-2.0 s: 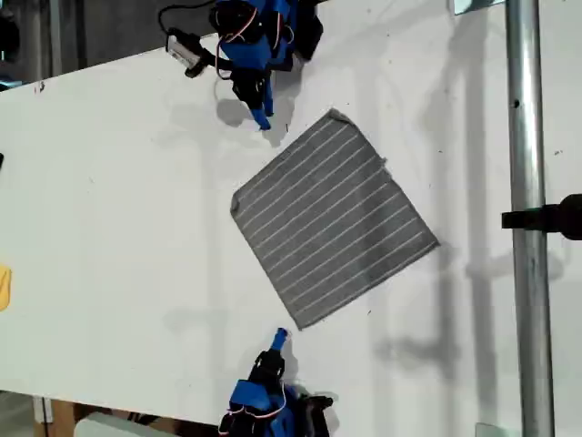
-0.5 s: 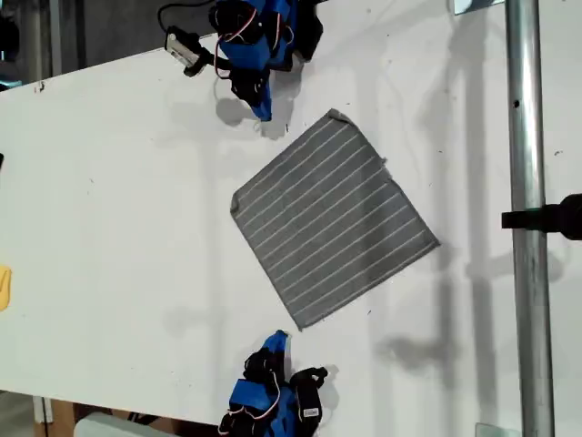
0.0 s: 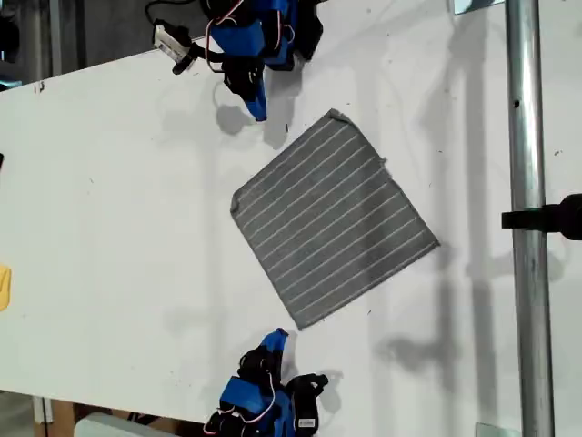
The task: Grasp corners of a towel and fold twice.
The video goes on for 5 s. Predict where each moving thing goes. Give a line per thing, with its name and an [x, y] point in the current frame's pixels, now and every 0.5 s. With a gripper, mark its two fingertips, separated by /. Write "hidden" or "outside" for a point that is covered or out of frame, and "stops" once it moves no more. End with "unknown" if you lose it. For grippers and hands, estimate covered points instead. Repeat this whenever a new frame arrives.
gray striped towel: [328, 221] [328, 221] [328, 221] [328, 221] [331, 217] [337, 216] [333, 228] [329, 241] [326, 249] stops
robot's left gripper: [281, 327]/[281, 327] [306, 297]/[306, 297] [320, 281]/[320, 281] [338, 271]/[338, 271] [349, 261]/[349, 261] [339, 285]/[339, 285] [314, 298]/[314, 298] [304, 292]/[304, 292] [298, 322]/[298, 322] [303, 335]/[303, 335] [307, 329]/[307, 329]
robot's right gripper: [258, 119]/[259, 119] [267, 127]/[267, 127] [270, 153]/[270, 153] [286, 176]/[286, 175] [289, 175]/[289, 175] [310, 161]/[309, 161] [330, 168]/[330, 168] [311, 158]/[311, 158] [293, 148]/[293, 148] [335, 160]/[322, 146] [352, 162]/[332, 144]

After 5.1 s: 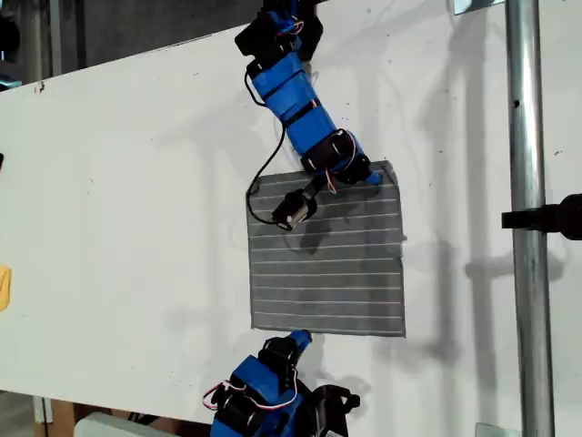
gray striped towel: [326, 249] [327, 249] [327, 249] [327, 249] [327, 249] [327, 250] [326, 251] [317, 254] [297, 252] [275, 251] [263, 251]
robot's left gripper: [307, 328]/[307, 328] [308, 328]/[308, 328] [308, 329]/[308, 329] [333, 320]/[318, 343] [359, 324]/[342, 348] [380, 323]/[368, 342] [389, 316]/[389, 317] [369, 319]/[369, 320] [312, 309]/[312, 310] [264, 303]/[264, 304] [259, 311]/[259, 311]
robot's right gripper: [353, 163]/[334, 146] [367, 173]/[353, 161] [371, 186]/[371, 186] [370, 186]/[370, 186] [370, 186]/[370, 186] [370, 186]/[370, 186] [369, 187]/[369, 187] [363, 188]/[363, 187] [310, 191]/[310, 190] [247, 196]/[247, 196] [250, 192]/[250, 192]

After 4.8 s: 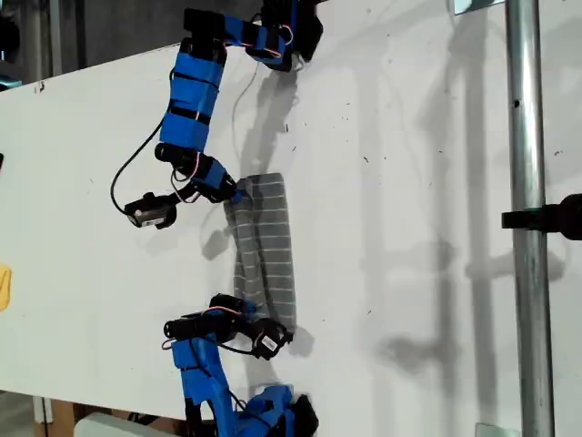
gray striped towel: [262, 251] [265, 251] [268, 250] [270, 246] [273, 225] [274, 222] [274, 222] [276, 216] [284, 196] [291, 177] [295, 190]
robot's left gripper: [254, 308]/[254, 309] [273, 311]/[272, 312] [277, 313]/[274, 321] [269, 336]/[261, 362] [271, 355]/[270, 375] [283, 347]/[284, 355] [302, 340]/[302, 340] [306, 339]/[306, 339] stops
robot's right gripper: [238, 195]/[237, 195] [267, 186]/[267, 185] [269, 181]/[265, 176] [260, 160]/[250, 143] [253, 121]/[250, 99] [263, 108]/[269, 84] [272, 108]/[279, 72] [270, 145]/[274, 114] [265, 175]/[266, 172] [274, 108]/[274, 106] [282, 198]/[281, 188]

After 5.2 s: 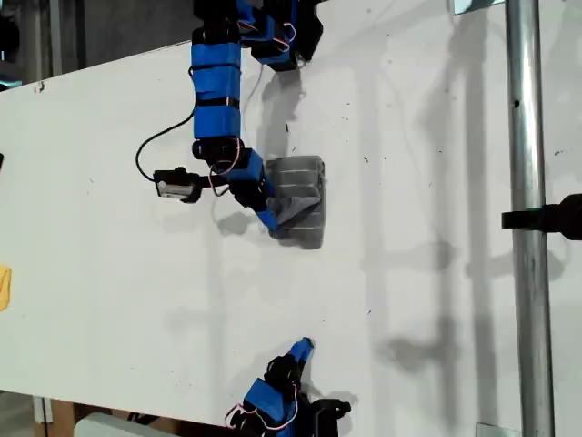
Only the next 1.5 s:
robot's right gripper: [266, 201]/[265, 175] [245, 132]/[246, 130] [268, 119]/[272, 111] [268, 119]/[272, 111]

